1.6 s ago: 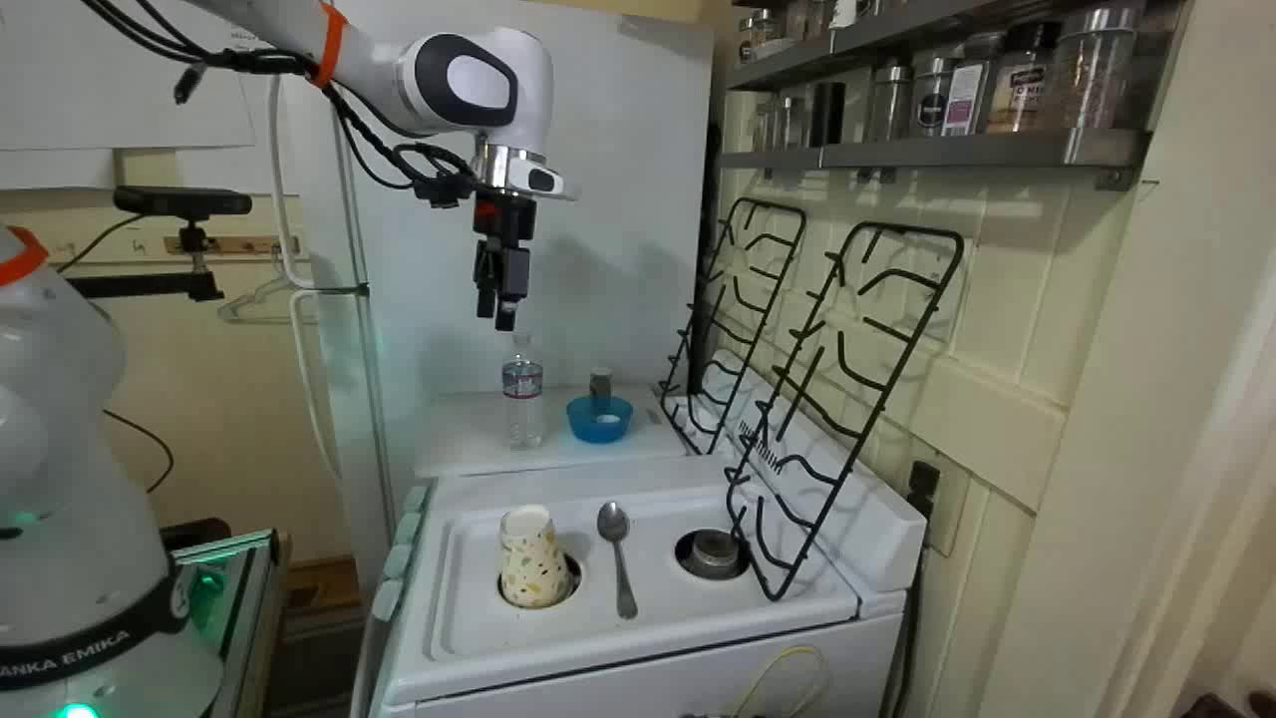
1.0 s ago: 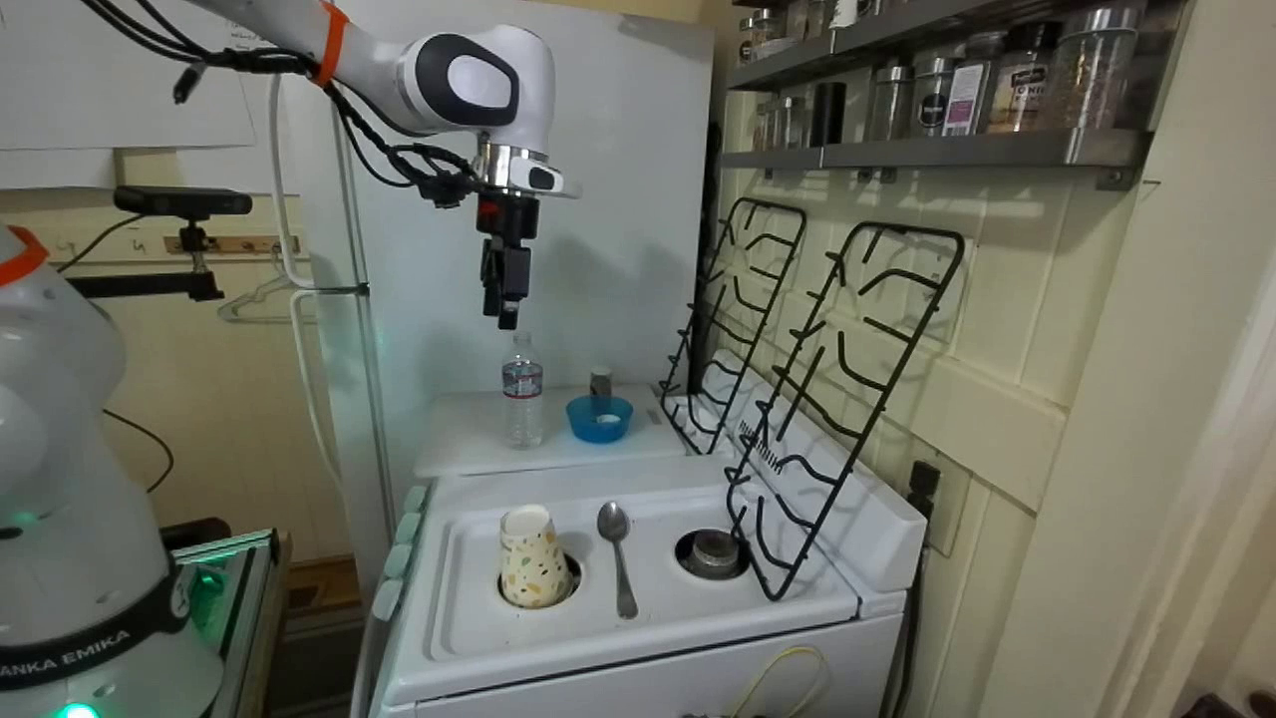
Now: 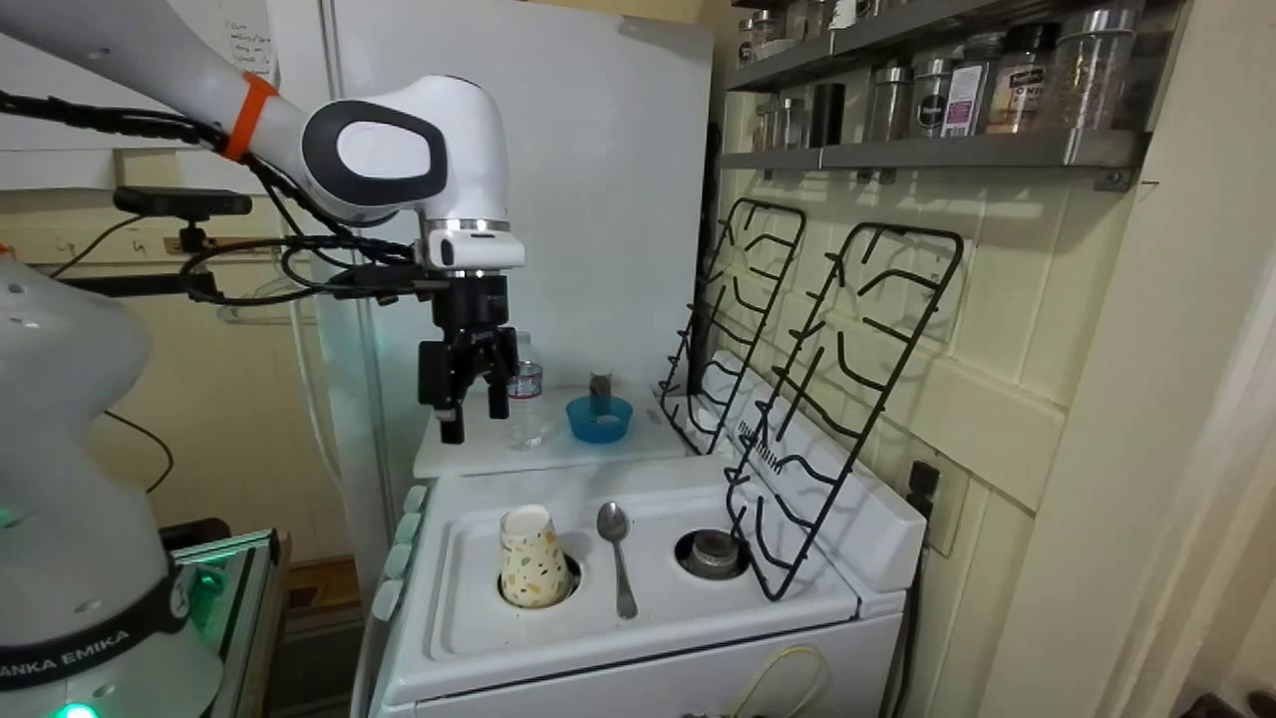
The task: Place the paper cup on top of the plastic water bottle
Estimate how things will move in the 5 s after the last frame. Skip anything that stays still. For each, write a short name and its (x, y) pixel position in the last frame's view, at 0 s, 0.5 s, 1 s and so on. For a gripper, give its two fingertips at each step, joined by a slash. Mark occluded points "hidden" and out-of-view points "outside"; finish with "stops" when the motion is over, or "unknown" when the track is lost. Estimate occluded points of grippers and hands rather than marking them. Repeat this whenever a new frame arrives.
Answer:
gripper: (457, 444)/(499, 421) (473, 456)/(521, 431) (496, 447)/(549, 421) (505, 449)/(550, 423) (528, 467)/(549, 438) (532, 468)/(547, 438) (532, 513)/(532, 473) (531, 540)/(530, 496) (525, 540)/(522, 497) (519, 544)/(517, 507) (522, 544)/(522, 516)

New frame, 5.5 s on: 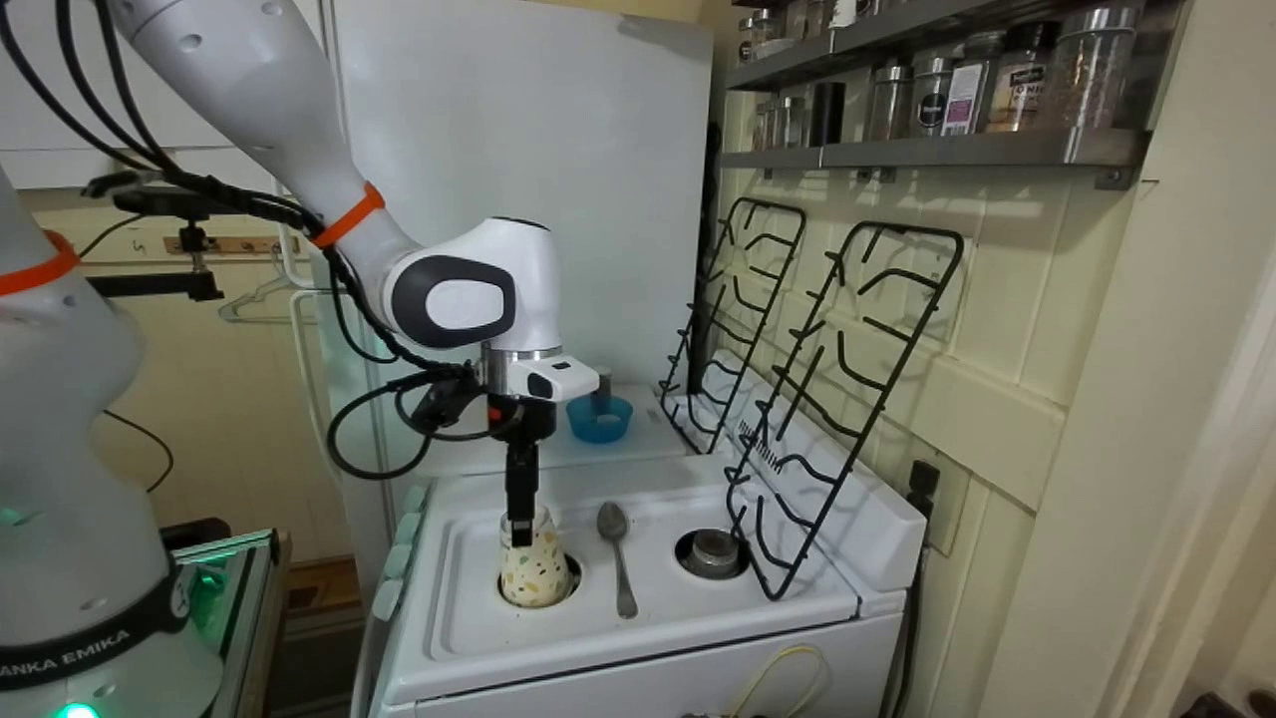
gripper: (523, 544)/(524, 508) (525, 543)/(527, 519) (529, 528)/(532, 507) (514, 460)/(522, 445) (534, 434)/(530, 410) (552, 465)/(525, 435) (544, 472)/(515, 443) (495, 547)/(478, 513) (503, 559)/(486, 524) (534, 560)/(498, 517) (523, 560)/(476, 518)

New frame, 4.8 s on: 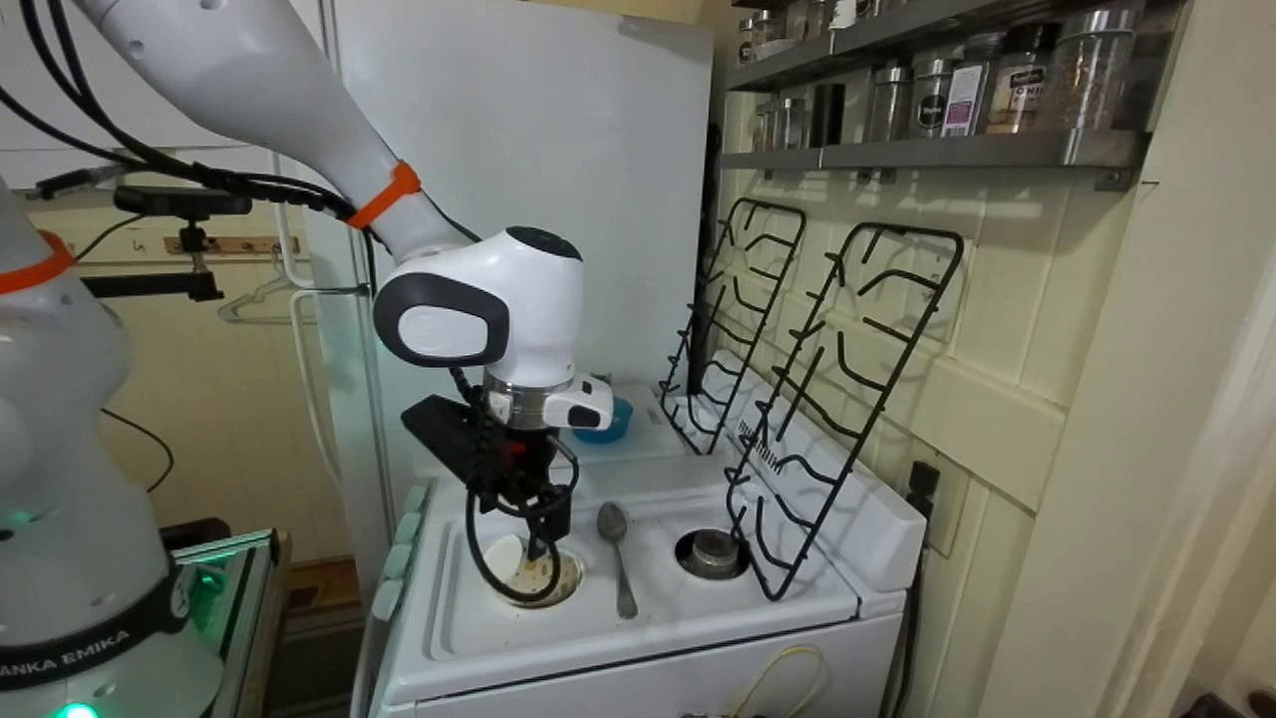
speckled paper cup: (530, 570) (530, 570) (530, 570) (530, 570) (530, 570) (530, 570) (530, 570) (530, 570) (516, 541) (526, 474) (540, 403)
gripper: (534, 555)/(489, 513) (504, 574)/(459, 530) (496, 580)/(464, 536) (487, 589)/(455, 545) (501, 597)/(469, 553) (529, 585)/(494, 544) (525, 589)/(492, 551) (518, 586)/(495, 558) (493, 556)/(474, 521) (506, 474)/(495, 430) (516, 426)/(506, 381)

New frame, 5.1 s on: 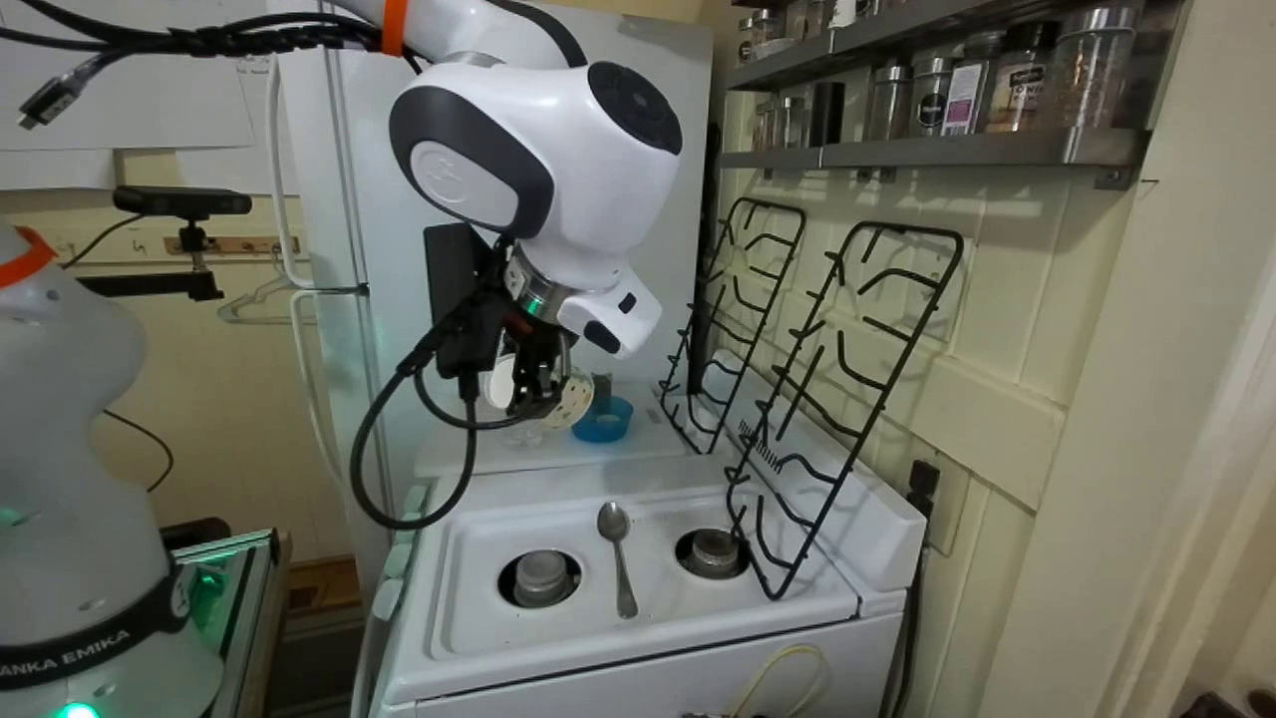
speckled paper cup: (542, 393) (538, 299) (527, 284) (520, 288) (496, 267) (483, 257) (489, 268) (497, 279) (512, 291) (528, 309) (524, 336)
gripper: (514, 415)/(506, 370) (501, 303)/(498, 258) (503, 303)/(507, 260) (485, 300)/(489, 257) (475, 244)/(475, 210) (482, 243)/(474, 225) (499, 259)/(490, 238) (499, 268)/(487, 249) (514, 277)/(502, 262) (532, 291)/(520, 277) (529, 299)/(517, 286)

